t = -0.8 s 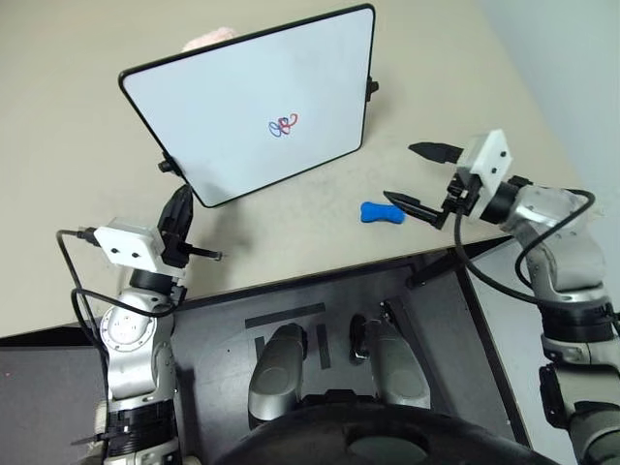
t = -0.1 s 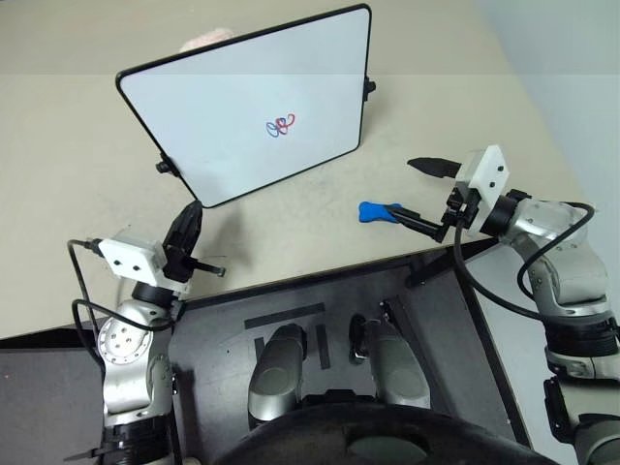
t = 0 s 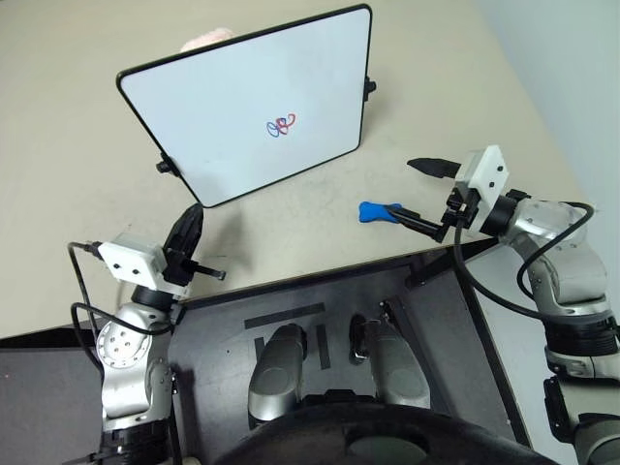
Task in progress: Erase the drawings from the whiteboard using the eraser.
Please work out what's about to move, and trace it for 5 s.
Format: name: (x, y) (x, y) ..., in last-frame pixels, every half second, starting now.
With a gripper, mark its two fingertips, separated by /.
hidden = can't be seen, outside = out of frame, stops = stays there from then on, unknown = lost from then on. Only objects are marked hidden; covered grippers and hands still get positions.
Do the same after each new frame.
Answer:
blue bone-shaped eraser: (381, 212) (381, 212) (380, 211) (380, 210) (345, 160) (304, 125) (290, 117) (284, 105) (273, 117) (263, 129) (266, 151)
left gripper: (198, 203)/(201, 204) (204, 220)/(208, 221) (217, 216)/(220, 217) (220, 214)/(223, 215) (222, 209)/(226, 210) (224, 205)/(228, 206) (224, 206)/(227, 207) (224, 206)/(228, 207) (226, 204)/(230, 205) stops
right gripper: (407, 162)/(384, 206) (390, 182)/(373, 225) (382, 192)/(371, 221) (378, 200)/(373, 213) (342, 154)/(340, 162) (300, 119)/(298, 126) (285, 111)/(283, 117) (278, 99)/(277, 106) (269, 113)/(267, 120) (260, 127)/(258, 133) (263, 149)/(262, 155)

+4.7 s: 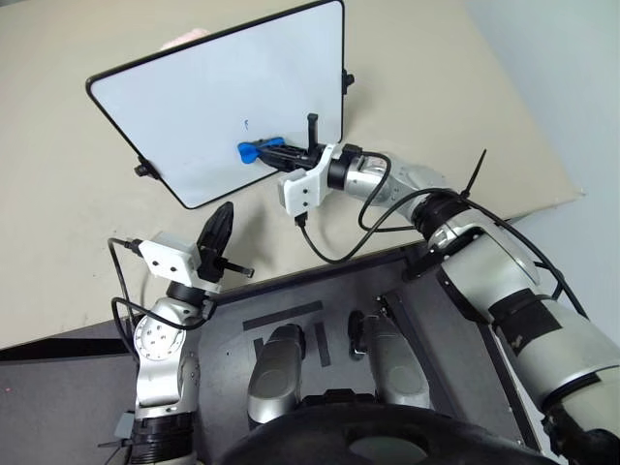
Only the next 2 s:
blue bone-shaped eraser: (261, 149) (269, 152) (277, 155) (319, 175) (362, 210)
right gripper: (258, 147)/(257, 153) (266, 150)/(265, 156) (274, 153)/(273, 159) (319, 156)/(317, 180) (368, 164)/(363, 216)

